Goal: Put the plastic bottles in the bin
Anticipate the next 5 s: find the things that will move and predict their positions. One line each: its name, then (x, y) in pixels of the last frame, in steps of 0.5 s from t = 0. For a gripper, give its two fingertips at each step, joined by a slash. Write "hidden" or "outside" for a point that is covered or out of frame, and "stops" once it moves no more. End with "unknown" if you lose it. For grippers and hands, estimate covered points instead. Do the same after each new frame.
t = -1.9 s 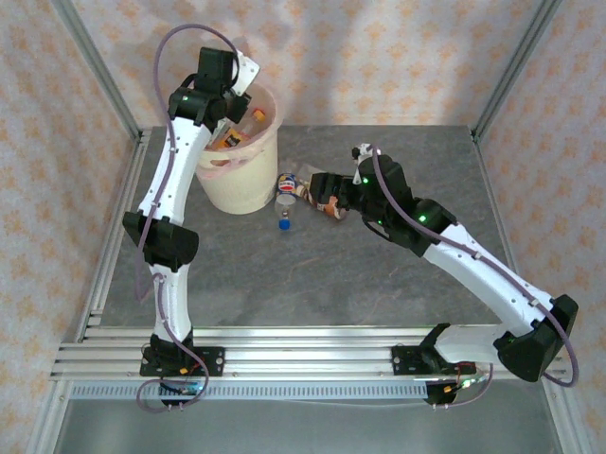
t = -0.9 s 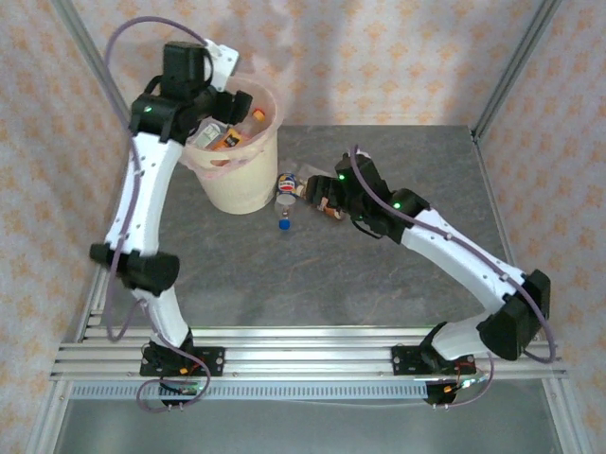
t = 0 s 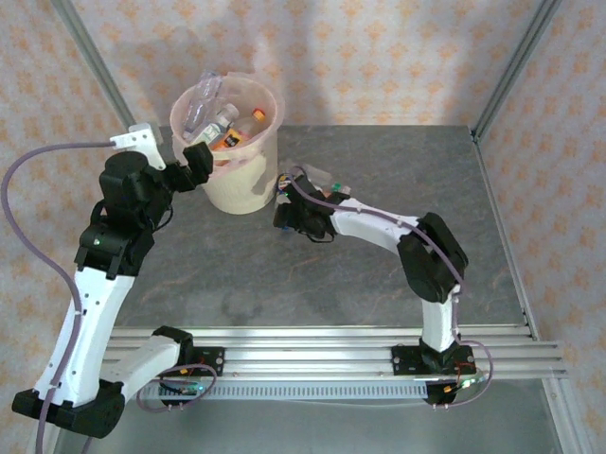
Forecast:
clear Pepsi bottle with blue cap: (286, 192) (286, 192) (286, 192) (288, 190) (299, 181) (298, 160) (293, 137) (279, 130) (271, 124) (252, 98) (239, 84)
robot's left gripper: (159, 154)/(199, 144) (154, 155)/(195, 144) (155, 155)/(195, 144) (155, 155)/(195, 144) (164, 156)/(201, 142) (202, 157)/(233, 144) (253, 143)/(284, 137) (263, 130)/(294, 124) (271, 123)/(284, 121) (237, 76)/(250, 79) (238, 86)/(250, 93)
robot's right gripper: (281, 220)/(308, 227) (279, 224)/(297, 228) (278, 220)/(292, 223) (281, 220)/(289, 222) (294, 220)/(302, 221) (303, 207)/(311, 208) (295, 190)/(302, 190) (276, 187)/(282, 187) (269, 180)/(276, 180) (270, 178)/(300, 177) (287, 173)/(319, 173)

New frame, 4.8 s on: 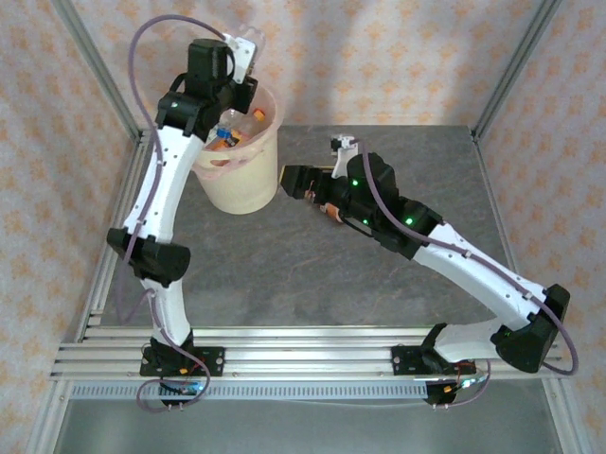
clear Pepsi bottle with blue cap: (239, 78) (239, 92) (240, 106) (241, 118) (243, 119) (245, 123) stops
brown bottle with cream cap: (328, 204) (328, 204) (328, 204) (328, 204) (328, 204) (328, 204) (327, 204) (325, 205) (324, 205) (321, 206) (315, 208)
robot's left gripper: (234, 76)/(247, 82) (236, 96)/(251, 107) (231, 96)/(257, 118) (232, 86)/(252, 98) (244, 95)/(254, 101) (240, 99)/(255, 110) (218, 83)/(252, 100) (185, 103)/(229, 111) (174, 137)/(216, 134) (178, 144)/(218, 137) (174, 147)/(214, 138)
robot's right gripper: (285, 169)/(317, 170) (287, 174)/(320, 175) (292, 174)/(326, 176) (297, 176)/(332, 178) (304, 177)/(340, 180) (318, 178)/(355, 183) (324, 195)/(357, 196) (319, 202)/(350, 199) (318, 209)/(348, 203) (311, 216)/(337, 211) (310, 224)/(330, 219)

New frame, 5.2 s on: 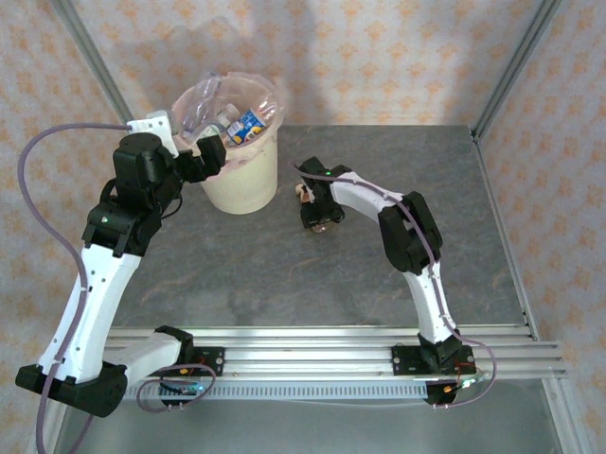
brown bottle with cream cap: (313, 208) (305, 201) (329, 172) (342, 166) (351, 162) (343, 162) (343, 161) (304, 141) (255, 117) (206, 93) (197, 98)
robot's left gripper: (174, 147)/(214, 139) (173, 148)/(213, 139) (190, 147)/(226, 137) (284, 157)/(314, 157) (321, 154)/(342, 154) (340, 144)/(352, 143) (345, 144)/(346, 144) (329, 136)/(332, 137) (246, 93)/(253, 94) (196, 71)/(204, 72) (185, 76)/(193, 76)
robot's right gripper: (310, 225)/(324, 220) (304, 220)/(319, 215) (324, 197)/(341, 195) (342, 191)/(360, 189) (336, 190)/(351, 186) (327, 192)/(341, 187) (327, 190)/(341, 186) (321, 194)/(351, 187) (343, 185)/(377, 186) (373, 177)/(403, 189) (365, 181)/(394, 194)

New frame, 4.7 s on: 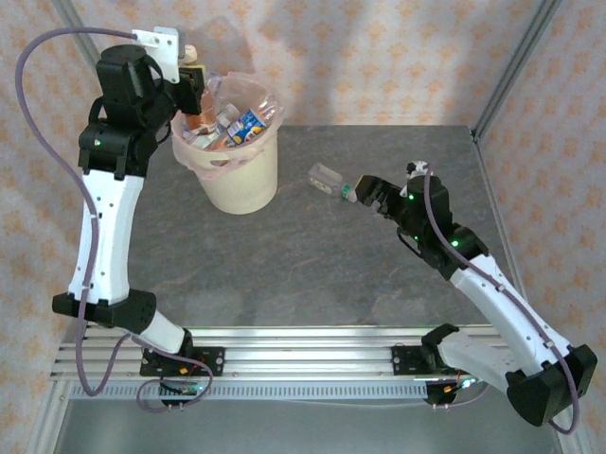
brown bottle with cream cap: (196, 91) (198, 103) (197, 104) (198, 99) (205, 109) (209, 108) (212, 104) stops
robot's left gripper: (187, 69)/(195, 70) (194, 87)/(200, 88) (195, 77)/(201, 80) (204, 78)/(209, 81) (212, 74)/(233, 91) (208, 70)/(234, 85) (146, 73)/(195, 78) (157, 136)/(198, 130) (150, 136)/(192, 129) (152, 138)/(193, 130) (153, 141)/(193, 131)
robot's right gripper: (364, 181)/(393, 194) (366, 182)/(395, 195) (365, 183)/(394, 197) (374, 179)/(404, 195) (370, 175)/(401, 190) (362, 166)/(394, 176) (341, 173)/(372, 173) (337, 188)/(364, 183) (332, 193)/(354, 189) (329, 202)/(343, 199) (330, 205)/(340, 203)

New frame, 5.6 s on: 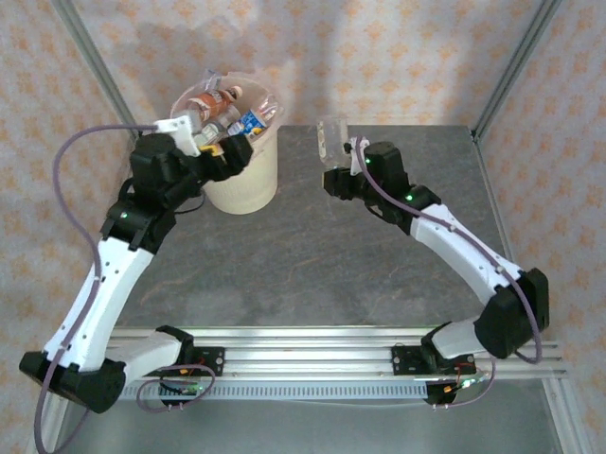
clear square bottle with green neck band: (333, 149) (319, 153) (314, 151) (310, 150) (298, 134) (244, 89) (233, 89) (234, 100) (233, 103) (230, 116) (230, 116)
robot's left gripper: (215, 146)/(246, 138) (290, 152)/(319, 153) (291, 149)/(321, 150) (304, 149)/(323, 150) (298, 133)/(310, 136) (227, 76)/(244, 80) (216, 79)/(232, 85) (219, 94)/(234, 101) (212, 91)/(236, 103) (205, 86)/(235, 98) (203, 85)/(234, 95)
robot's right gripper: (326, 176)/(337, 174) (310, 183)/(320, 180) (305, 182)/(315, 178) (297, 185)/(306, 182) (292, 191)/(316, 182) (307, 189)/(336, 181) (313, 194)/(343, 187) (314, 193)/(345, 186) stops

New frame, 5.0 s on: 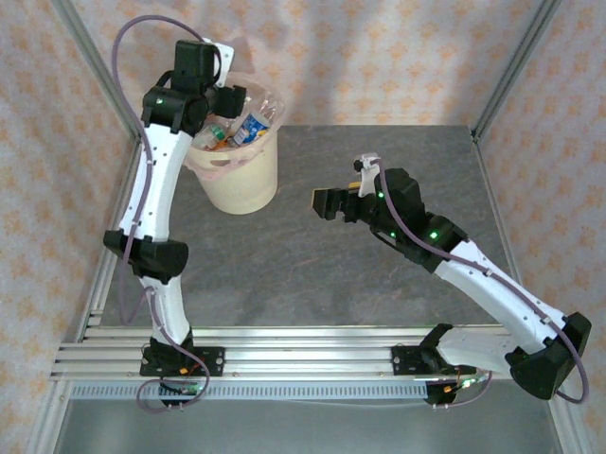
robot's left gripper: (203, 85)/(234, 94) (134, 120)/(184, 118) (142, 221)/(181, 206) (154, 240)/(190, 226) (161, 233)/(197, 224) (156, 228)/(191, 218) (171, 221)/(205, 214) (179, 212)/(212, 208) stops
robot's right gripper: (317, 192)/(349, 186) (354, 186)/(391, 187) (395, 199)/(435, 208) (421, 213)/(458, 228) (424, 221)/(459, 235) (422, 214)/(455, 226) (414, 216)/(447, 226) (412, 210)/(445, 219) (407, 212)/(439, 219) (408, 207)/(439, 213) (409, 207)/(440, 214)

